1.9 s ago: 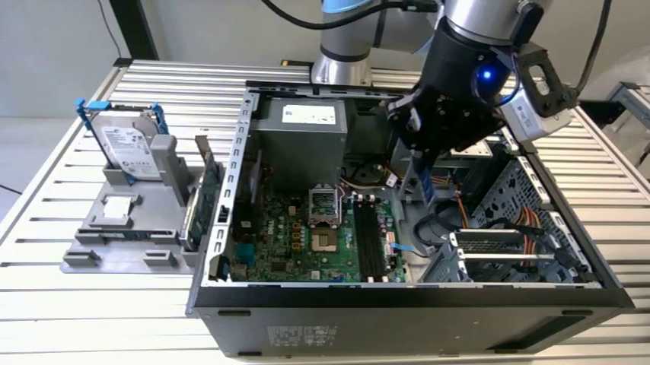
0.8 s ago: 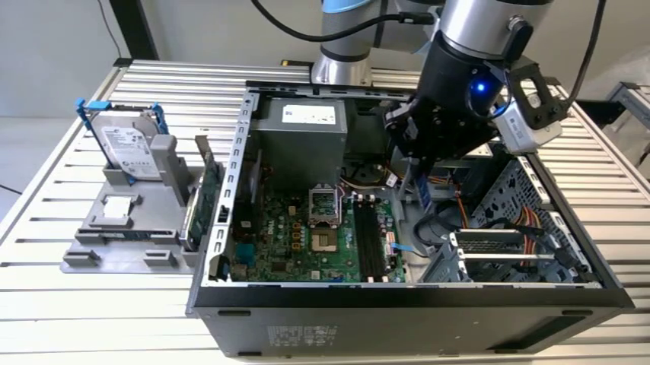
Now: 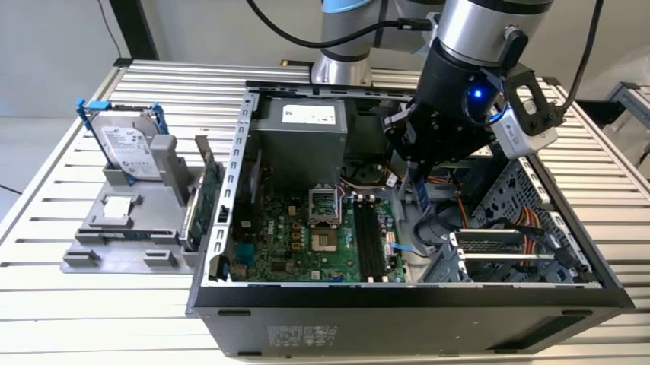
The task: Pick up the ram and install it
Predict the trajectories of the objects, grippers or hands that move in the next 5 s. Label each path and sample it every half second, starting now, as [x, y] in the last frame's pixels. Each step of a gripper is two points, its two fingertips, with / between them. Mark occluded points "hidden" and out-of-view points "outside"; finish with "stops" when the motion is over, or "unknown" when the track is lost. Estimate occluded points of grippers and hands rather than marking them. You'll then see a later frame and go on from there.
blue RAM stick: [420, 195] [420, 196] [419, 197] [418, 199] [417, 200] [417, 202] [415, 205] [412, 210] [410, 214] [407, 218] [404, 221]
gripper: [417, 178]/[417, 178] [417, 178]/[417, 178] [416, 180]/[416, 180] [415, 182]/[415, 182] [415, 183]/[415, 183] [415, 185]/[415, 185] [414, 189]/[414, 189] [411, 193]/[411, 193] [409, 198]/[409, 198] [406, 203]/[406, 203] [403, 207]/[403, 207]

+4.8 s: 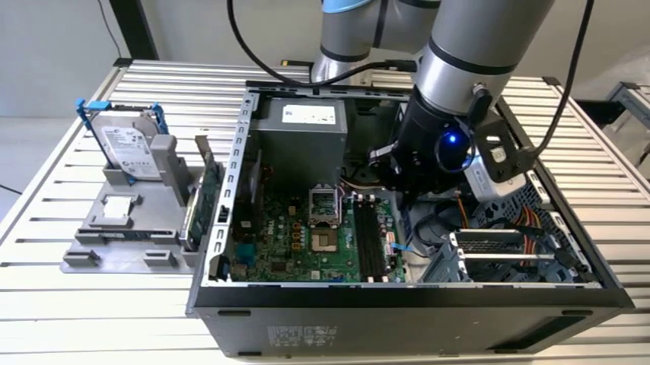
blue RAM stick: [405, 220] [403, 224] [400, 229] [395, 234] [394, 237] [392, 240] [389, 243] stops
gripper: [404, 205]/[404, 205] [401, 210]/[401, 210] [396, 216]/[396, 216] [394, 220]/[394, 220] [392, 224]/[392, 224] [391, 227]/[391, 227] [389, 230]/[389, 230] stops

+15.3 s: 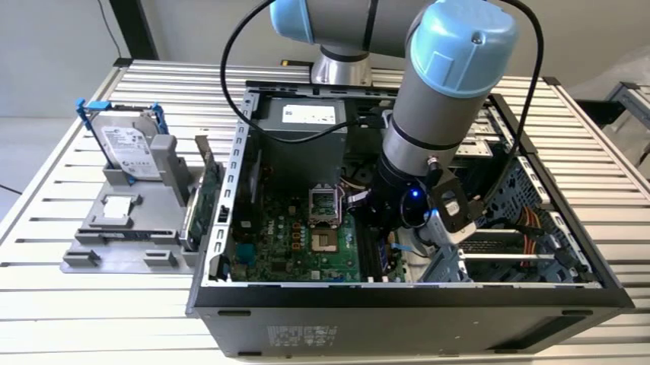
gripper: [381, 236]/[381, 236] [381, 236]/[381, 236] [410, 232]/[354, 232] [410, 232]/[354, 232] [412, 228]/[356, 227] [416, 221]/[357, 220] [416, 220]/[357, 220] [385, 225]/[385, 225] stops

